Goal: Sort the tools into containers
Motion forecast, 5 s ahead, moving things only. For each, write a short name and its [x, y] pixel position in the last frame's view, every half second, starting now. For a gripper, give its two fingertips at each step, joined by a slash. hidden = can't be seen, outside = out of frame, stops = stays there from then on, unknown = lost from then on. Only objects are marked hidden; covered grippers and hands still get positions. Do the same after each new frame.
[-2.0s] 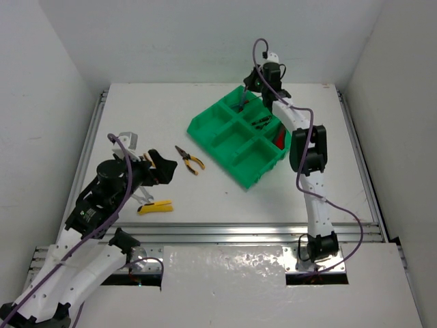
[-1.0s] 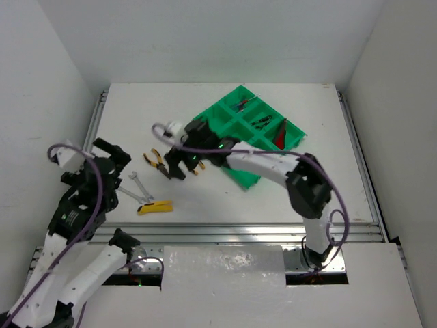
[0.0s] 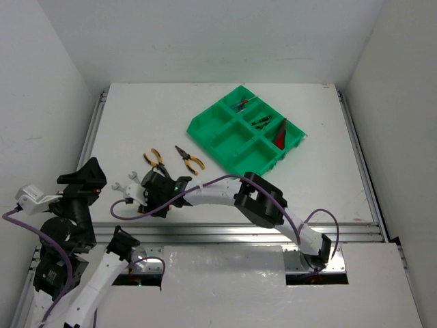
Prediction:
wide yellow utility knife: [155, 209] [157, 210] [180, 191] [215, 166] [248, 158] [256, 160] [256, 163] stops
slim yellow utility knife: hidden hidden hidden [158, 203] [158, 203] [158, 203] [158, 203] [157, 204] [166, 208] [226, 168] hidden
robot's left gripper: [80, 175]/[95, 157] [84, 171]/[101, 155] [85, 171]/[102, 154] [89, 169]/[108, 152] [96, 167]/[115, 151] [98, 166]/[118, 150] [94, 170]/[113, 152] [92, 171]/[110, 153] [92, 171]/[110, 153] [111, 164]/[133, 148] [115, 167]/[138, 151]
robot's right gripper: [152, 215]/[153, 207] [154, 211]/[154, 208] [170, 214]/[170, 211] [227, 145]/[229, 143] [259, 153]/[261, 153] [246, 148]/[260, 148] [169, 196]/[173, 184] [160, 208]/[161, 201] [167, 209]/[167, 209] [238, 146]/[238, 146] [253, 150]/[263, 154]

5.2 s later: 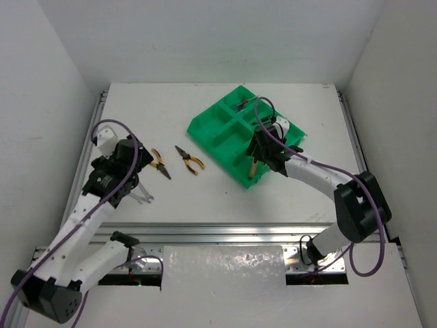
silver wrench: [130, 193] [130, 193] [130, 193] [130, 192] [135, 189] [146, 183] [166, 171] [180, 164] [229, 146] [232, 146] [234, 148]
robot's left gripper: [118, 169]/[140, 153] [126, 189]/[138, 172] [126, 201]/[131, 189] [127, 195]/[129, 191] [129, 197]/[130, 196] [144, 185]/[144, 185] [165, 169]/[166, 168] [160, 171]/[171, 155] [137, 158]/[154, 143] [137, 170]/[154, 155] [134, 192]/[149, 174]
robot's right gripper: [250, 149]/[265, 154] [232, 150]/[247, 150] [230, 159]/[244, 157] [229, 160]/[243, 158] [222, 165]/[234, 162] [185, 178]/[192, 174] [170, 177]/[177, 176] [172, 178]/[172, 178] [226, 154]/[226, 154] [227, 142]/[233, 145] [222, 138]/[239, 140]

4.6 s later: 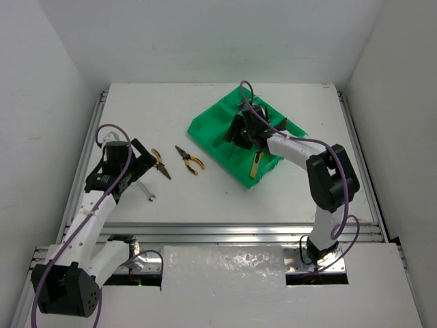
silver wrench: [142, 187] [142, 187] [142, 187] [144, 185] [146, 182] [147, 180] [147, 180] [147, 182] [158, 195] [166, 192] [173, 186]
robot's left gripper: [136, 174]/[154, 159] [134, 196]/[148, 178] [134, 189]/[142, 180] [139, 184]/[141, 182] [144, 178]/[146, 175] [143, 178]/[150, 170] [142, 183]/[147, 178] [147, 184]/[147, 184] [157, 196]/[157, 195] [167, 189]/[167, 189] [171, 182]/[172, 182]
robot's right gripper: [225, 139]/[235, 143] [216, 138]/[234, 138] [215, 155]/[235, 150] [213, 159]/[231, 153] [203, 169]/[218, 163] [204, 170]/[218, 165] [207, 173]/[221, 168] [206, 174]/[219, 168] [184, 188]/[197, 182] [169, 188]/[183, 184] [170, 192]/[172, 191]

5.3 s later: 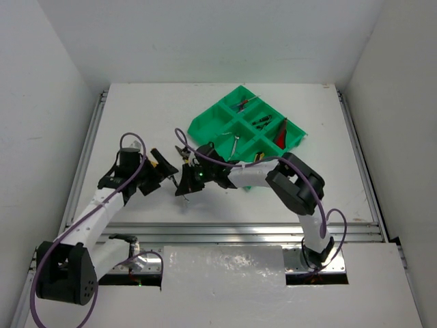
silver wrench: [178, 186] [233, 140] [231, 145] [231, 145] [231, 145] [231, 144] hidden hidden [231, 144] stops
yellow-handled pliers: [157, 163] [157, 163] [157, 163] [157, 163] [157, 163] [157, 163] [169, 167] [181, 169] [188, 167] [194, 165] [212, 111]
robot's left gripper: [161, 183]/[177, 170] [141, 165]/[161, 152] [140, 168]/[161, 156] [142, 179]/[159, 165] [146, 175]/[162, 161] [155, 172]/[165, 163] [162, 169]/[166, 165] [180, 172]/[185, 170] [187, 169]/[191, 167] [183, 170]/[198, 164] [154, 156]/[176, 148]
robot's right gripper: [176, 193]/[176, 193] [229, 143]/[229, 143] [226, 136]/[239, 139] [225, 133]/[246, 132] [225, 148]/[245, 144] [224, 150]/[243, 146] [211, 157]/[225, 152] [191, 162]/[207, 165] [186, 165]/[198, 171] [186, 164]/[188, 165] [207, 112]/[209, 112]

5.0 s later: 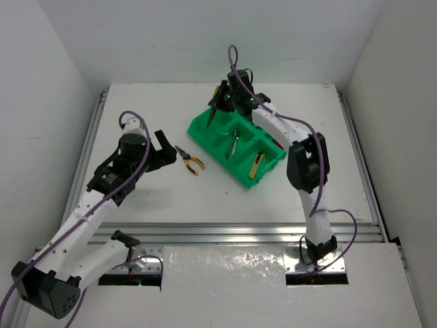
yellow-handled pliers: [214, 105] [218, 115] [219, 116] [219, 117] [219, 117] [219, 118] [217, 122] stops
yellow-handled pliers: [190, 160] [190, 160] [190, 160] [190, 160] [190, 160] [190, 160] [191, 168] [197, 172] [207, 166] [214, 159] [214, 125]
robot's left gripper: [152, 157]/[174, 150] [151, 165]/[174, 160] [154, 173]/[177, 164] [175, 167]/[193, 155] [180, 159]/[191, 150] [181, 157]/[184, 154] [183, 158]/[185, 156] [190, 163]/[192, 161] [201, 156]/[203, 154] [176, 147]/[195, 133] [134, 157]/[158, 146]
robot's right gripper: [210, 104]/[212, 105] [215, 116]/[217, 117] [206, 96]/[226, 98] [228, 117]/[251, 114] [233, 149]/[254, 146] [232, 149]/[252, 146] [225, 157]/[242, 153] [207, 172]/[222, 166] [198, 166]/[205, 163] [207, 160]/[208, 159] [209, 113]/[211, 113]

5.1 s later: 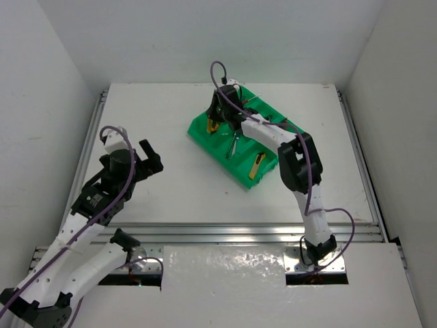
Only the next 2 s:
robot's left gripper: [133, 165]/[157, 156] [134, 164]/[159, 157] [129, 164]/[154, 156] [107, 156]/[134, 144] [108, 163]/[134, 152]
robot's right gripper: [209, 111]/[211, 111] [206, 109]/[216, 112] [202, 97]/[224, 100] [266, 140]/[293, 136] [298, 174]/[326, 172]

